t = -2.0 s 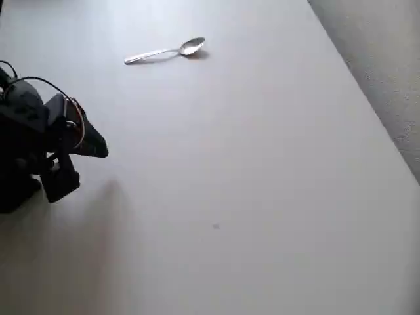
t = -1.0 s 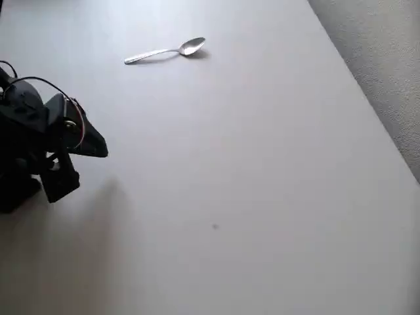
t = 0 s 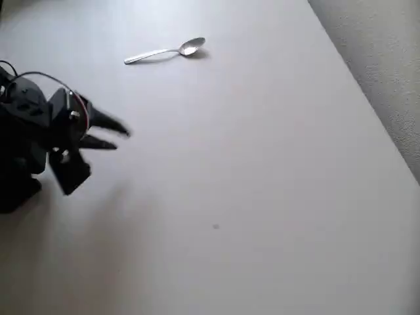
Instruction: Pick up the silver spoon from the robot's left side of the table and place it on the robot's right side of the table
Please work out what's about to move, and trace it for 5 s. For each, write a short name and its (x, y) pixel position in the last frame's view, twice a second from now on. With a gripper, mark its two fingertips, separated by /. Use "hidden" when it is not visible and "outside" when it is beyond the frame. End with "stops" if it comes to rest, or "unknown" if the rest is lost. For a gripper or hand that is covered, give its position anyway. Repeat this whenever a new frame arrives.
silver spoon: (167, 51) (167, 51) (167, 51) (167, 54) (168, 65) (167, 68) (174, 61) (194, 86) (216, 119) (228, 131) (227, 134)
black robot gripper: (117, 148)/(129, 135) (124, 83)/(136, 59) (139, 62)/(148, 35) (157, 69)/(160, 46) (161, 71)/(162, 61) (161, 72)/(162, 64) (169, 64)/(172, 57) (190, 88)/(193, 81) (203, 100)/(207, 93) (206, 93)/(210, 83) (214, 127)/(220, 108)

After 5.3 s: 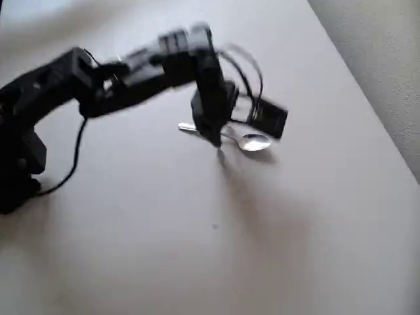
silver spoon: (226, 136) (222, 151) (222, 138) (216, 147) (206, 171) (207, 174) (211, 182) (214, 184) (218, 178) (212, 182) (204, 189)
black robot gripper: (219, 147)/(225, 124) (228, 157)/(232, 150) (226, 140)/(230, 133) (217, 156)/(221, 149) (206, 190)/(214, 179) (206, 193)/(219, 174) (207, 221)/(220, 195) (208, 219)/(225, 194) (206, 173)/(233, 161) (196, 174)/(218, 164) (183, 187)/(198, 176)

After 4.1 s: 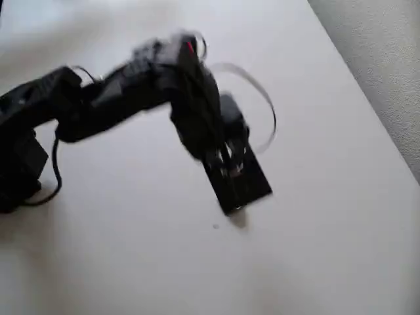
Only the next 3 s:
silver spoon: (219, 177) (211, 184) (203, 190) (195, 196) (198, 205) (198, 205) (209, 224)
black robot gripper: (206, 164)/(235, 155) (193, 177)/(214, 166) (180, 190)/(194, 178) (167, 203)/(173, 190) (184, 209)/(190, 200) (199, 190)/(205, 183) (215, 222)/(219, 214)

